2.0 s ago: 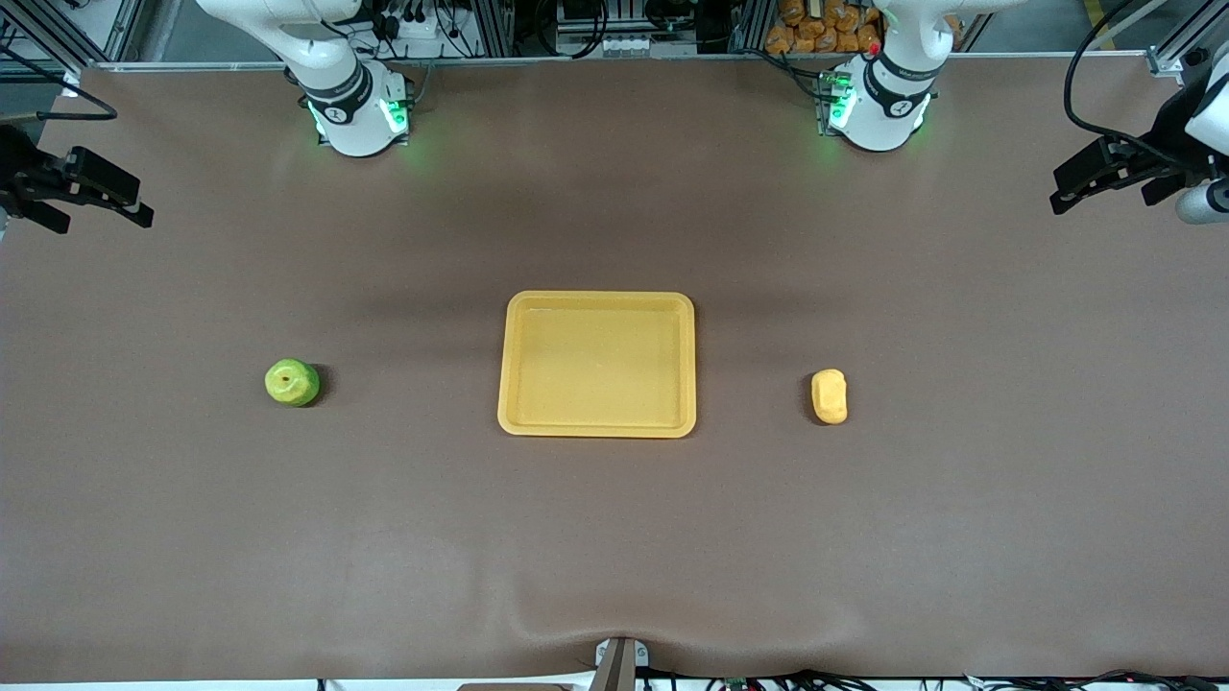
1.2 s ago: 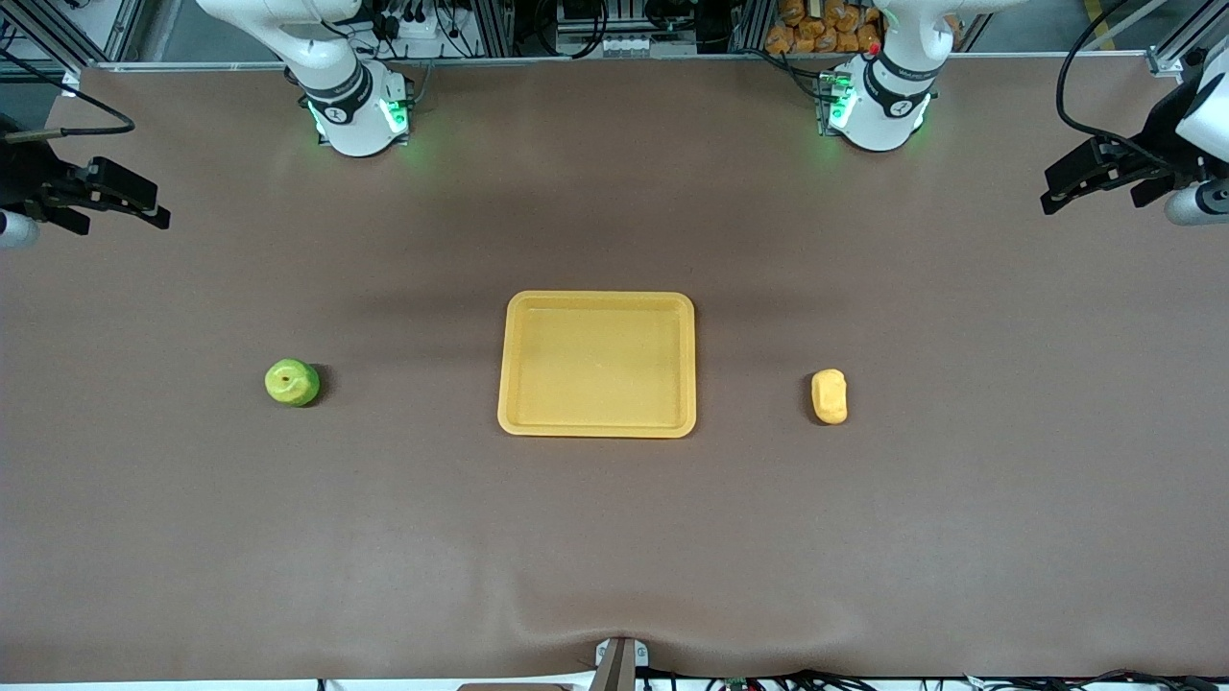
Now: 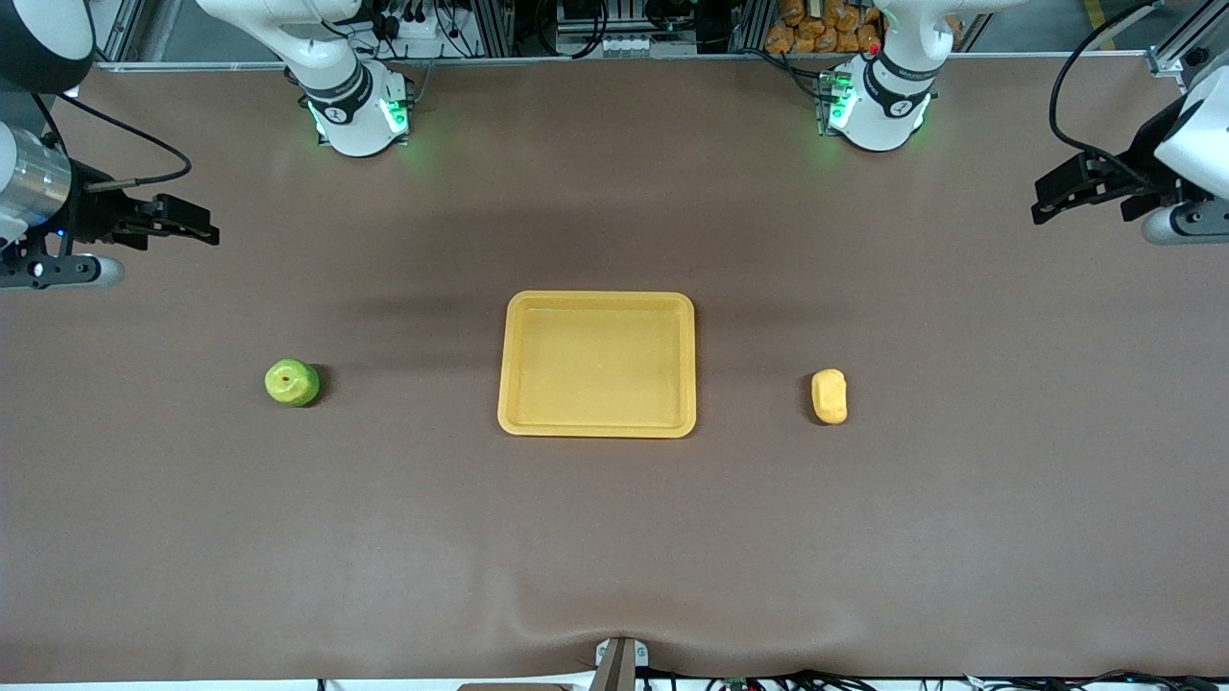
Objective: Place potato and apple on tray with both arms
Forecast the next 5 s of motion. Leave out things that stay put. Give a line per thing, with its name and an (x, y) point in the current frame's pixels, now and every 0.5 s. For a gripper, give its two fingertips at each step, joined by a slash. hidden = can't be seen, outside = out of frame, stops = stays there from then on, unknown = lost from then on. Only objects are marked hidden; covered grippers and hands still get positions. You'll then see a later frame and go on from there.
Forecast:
robot's left gripper: (1044, 223)/(1129, 219) (1014, 272)/(1093, 270) (985, 311)/(1059, 309) (954, 337)/(1022, 333) (917, 358)/(980, 351) (877, 371)/(933, 365) (827, 385)/(878, 377) (816, 391)/(864, 382) (819, 398)/(857, 390) (824, 403)/(848, 398) (830, 411)/(855, 407)
robot's right gripper: (150, 243)/(215, 237) (175, 273)/(238, 269) (214, 311)/(274, 294) (226, 349)/(280, 314) (240, 379)/(292, 346) (249, 387)/(299, 356) (245, 398)/(289, 361) (258, 396)/(297, 358) (260, 399)/(294, 363) (262, 398)/(291, 367) (262, 388)/(292, 357)

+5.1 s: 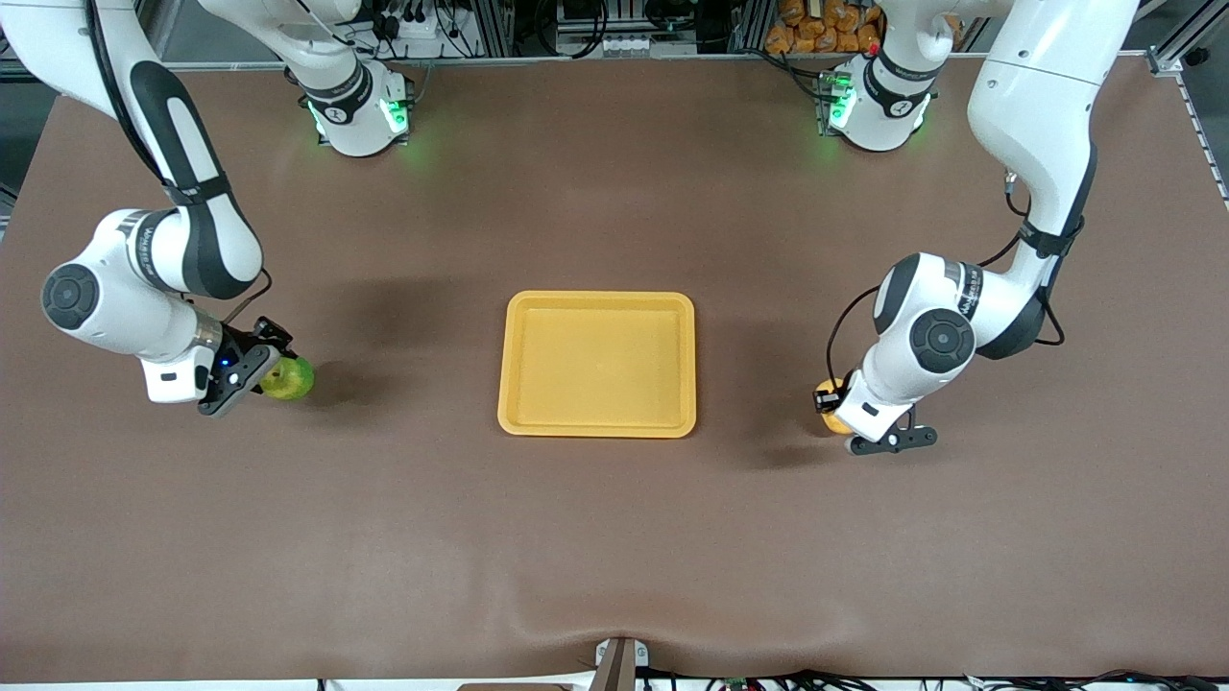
green apple: (286, 376) (325, 361) (384, 358) (446, 357) (508, 355) (525, 356) (537, 358) stops
yellow potato: (833, 405) (789, 393) (750, 383) (712, 373) (674, 364) stops
robot's left gripper: (828, 411)/(854, 408) (784, 398)/(811, 396) (710, 377)/(737, 378) (667, 368)/(693, 370) (657, 363)/(682, 366) (653, 365)/(681, 368) (651, 377)/(704, 381) (766, 400)/(828, 395) (874, 375)/(944, 365) (950, 331)/(1027, 322) (1012, 261)/(1095, 255)
robot's right gripper: (259, 387)/(290, 356) (290, 367)/(327, 345) (375, 349)/(417, 341) (443, 343)/(481, 349) (493, 338)/(523, 359) (523, 337)/(550, 361) (532, 340)/(556, 367) (528, 342)/(554, 367) (526, 339)/(556, 365) (527, 333)/(565, 365) (409, 332)/(461, 358)

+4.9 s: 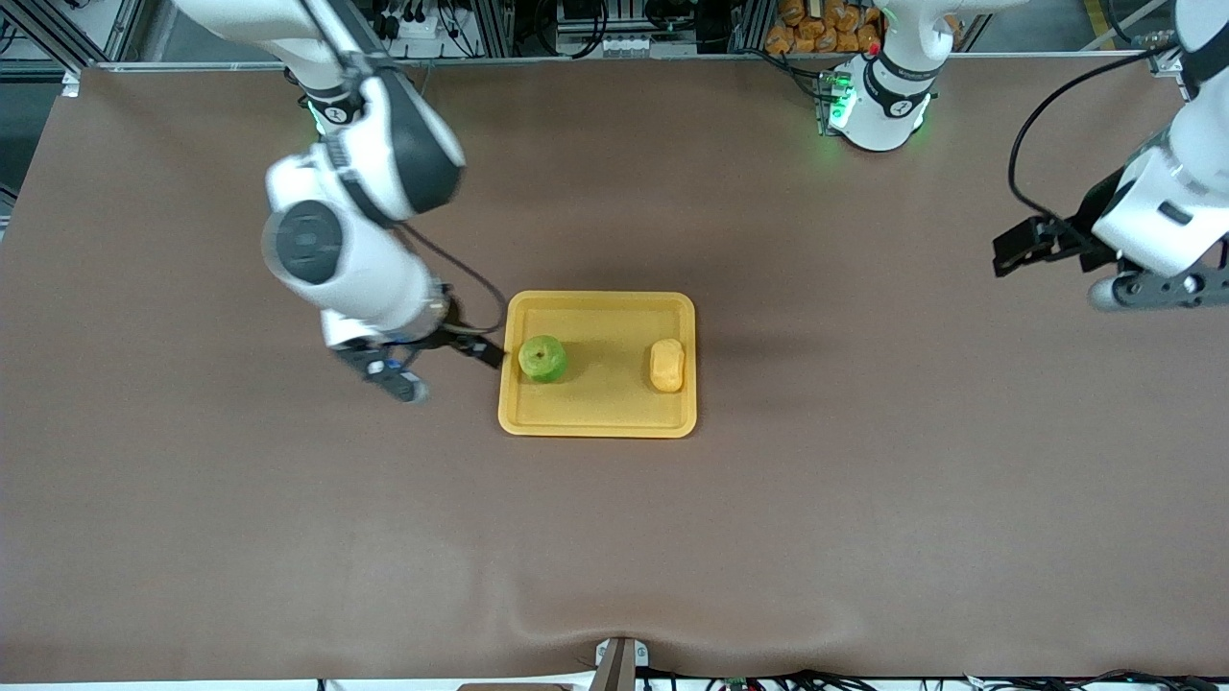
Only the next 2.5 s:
robot's left gripper: (1004, 277)/(1086, 271) (1023, 225)/(1107, 219) (1024, 219)/(1108, 213) (1031, 217)/(1116, 211) (1041, 217)/(1128, 210) (1040, 220)/(1126, 213)
robot's right gripper: (450, 327)/(499, 358) (290, 327)/(346, 340) (184, 280)/(247, 278) (100, 236)/(176, 228) (103, 224)/(178, 217) (106, 222)/(181, 215)

